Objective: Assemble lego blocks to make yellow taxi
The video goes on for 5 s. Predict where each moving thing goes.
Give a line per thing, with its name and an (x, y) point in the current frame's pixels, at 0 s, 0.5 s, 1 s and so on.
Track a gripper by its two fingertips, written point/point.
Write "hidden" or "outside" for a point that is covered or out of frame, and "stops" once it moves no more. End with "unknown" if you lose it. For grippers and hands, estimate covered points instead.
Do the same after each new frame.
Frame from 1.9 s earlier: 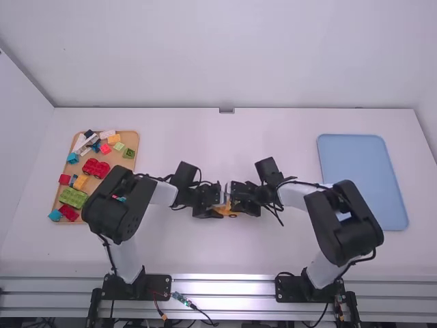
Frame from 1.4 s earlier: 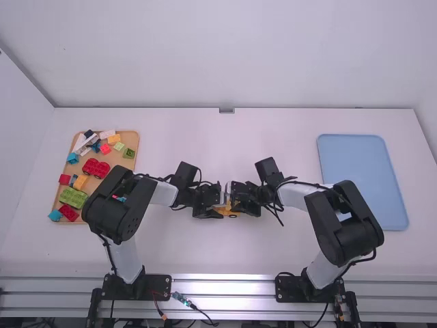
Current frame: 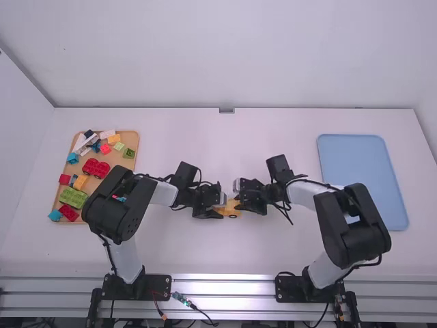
robot's left gripper: (222, 201)/(222, 215) (223, 201)/(222, 215) (222, 201)/(222, 215) (223, 201)/(222, 215) (222, 201)/(222, 215) (222, 201)/(222, 215) (223, 200)/(222, 214) (222, 199)/(222, 212) (221, 191)/(221, 216) (208, 188)/(211, 211) (195, 143)/(203, 168)
robot's right gripper: (235, 207)/(235, 200) (227, 202)/(227, 202) (230, 204)/(230, 204) (230, 205)/(230, 205) (229, 206)/(229, 206) (229, 205)/(229, 205) (235, 193)/(235, 193) (251, 197)/(265, 176) stops

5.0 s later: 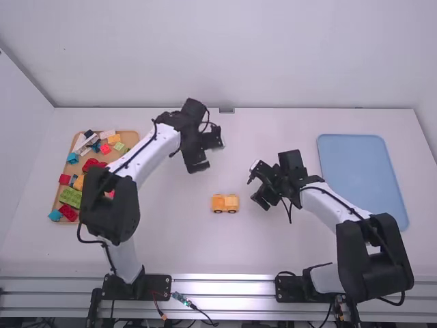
robot's left gripper: (195, 143)/(203, 168) (106, 109)/(135, 109) (82, 118)/(108, 108) (81, 107)/(108, 98) (95, 119)/(120, 110) (105, 131)/(128, 121) (97, 143)/(110, 124) (105, 146)/(113, 131) (109, 142)/(114, 132) (100, 145)/(110, 123) (105, 138)/(116, 119)
robot's right gripper: (252, 197)/(266, 175) (252, 196)/(266, 175) (251, 194)/(266, 173) (252, 195)/(267, 173) (252, 192)/(267, 170) (249, 190)/(264, 168) stops

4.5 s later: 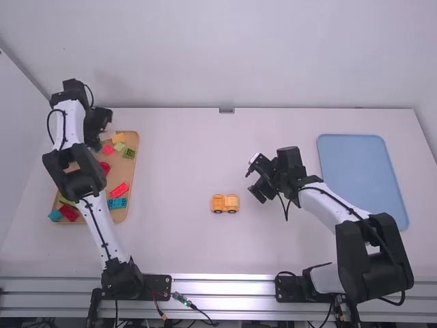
yellow sloped lego brick: (118, 138) (118, 138) (118, 138) (118, 138) (115, 140) (110, 145) (109, 146) (108, 146) (107, 146) hidden hidden
small red lego brick: (108, 150) (108, 150) (108, 150) (108, 150) (106, 151) (102, 154) (100, 154) (98, 155) hidden hidden hidden
robot's left gripper: (100, 145)/(110, 123) (105, 138)/(116, 119) (113, 140)/(125, 124) (114, 144)/(125, 129) (116, 147)/(124, 137) (108, 155)/(115, 142) (106, 155)/(115, 136) (104, 154)/(111, 139) (105, 157)/(109, 144) (107, 160)/(108, 148) (107, 164)/(107, 153)

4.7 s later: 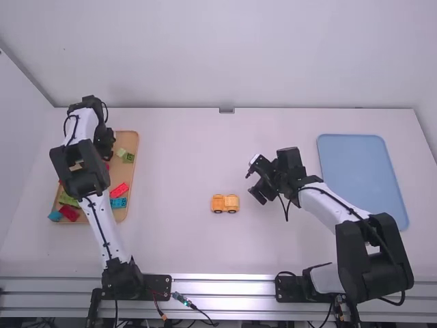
yellow sloped lego brick: hidden hidden hidden hidden hidden hidden hidden hidden hidden (191, 155) (207, 171)
robot's left gripper: (107, 160)/(108, 148) (107, 166)/(106, 155) (109, 164)/(108, 155) (110, 164)/(109, 156) (110, 163)/(109, 157) (106, 155)/(106, 149) (100, 145)/(103, 139) (115, 137)/(119, 132) (119, 138)/(123, 132) (185, 151)/(191, 151) (212, 177)/(214, 182)
robot's right gripper: (249, 190)/(265, 169) (249, 190)/(265, 169) (249, 190)/(265, 169) (249, 190)/(265, 169) (249, 190)/(265, 169) (248, 189)/(264, 168) (244, 176)/(264, 159) (241, 172)/(260, 155) (240, 172)/(259, 154) (231, 161)/(249, 145) (230, 178)/(231, 157)

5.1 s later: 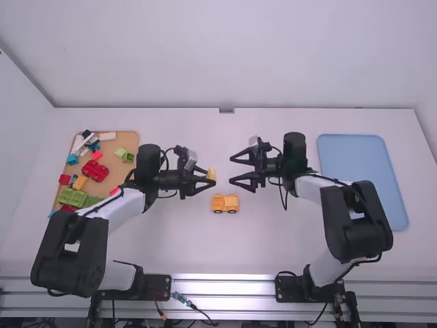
yellow sloped lego brick: (211, 175) (216, 174) (216, 174) (216, 175) (214, 177) (223, 178) hidden hidden hidden hidden (198, 203)
robot's left gripper: (214, 175)/(216, 181) (219, 174)/(221, 180) (219, 175)/(221, 181) (218, 173)/(221, 183) (216, 168)/(222, 189) (199, 179)/(212, 192) (149, 146)/(174, 161) (113, 138)/(135, 153) (102, 137)/(124, 153) (97, 137)/(119, 154) (101, 138)/(122, 156)
robot's right gripper: (230, 181)/(230, 160) (221, 182)/(218, 168) (219, 179)/(217, 170) (217, 176)/(217, 172) (216, 175)/(216, 170) (222, 176)/(224, 173) (222, 185)/(225, 180) (208, 192)/(209, 186) (195, 201)/(195, 195) (195, 207)/(195, 202) (195, 203)/(195, 198)

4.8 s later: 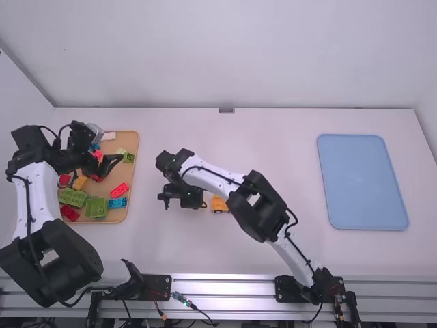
robot's left gripper: (100, 138)/(122, 156) (101, 138)/(122, 156) (101, 137)/(122, 156) (101, 137)/(122, 156) (101, 137)/(122, 155) (103, 135)/(123, 155) (109, 138)/(128, 158) (163, 154)/(171, 181) (189, 184)/(192, 212) (192, 184)/(196, 211) (199, 185)/(201, 211)
robot's right gripper: (196, 205)/(196, 199) (194, 203)/(194, 198) (194, 205)/(194, 196) (197, 214)/(196, 190) (193, 198)/(195, 172) (204, 167)/(214, 141) (213, 174)/(225, 149) (230, 192)/(240, 166) (239, 198)/(245, 172) (236, 206)/(239, 179) (231, 217)/(232, 191)

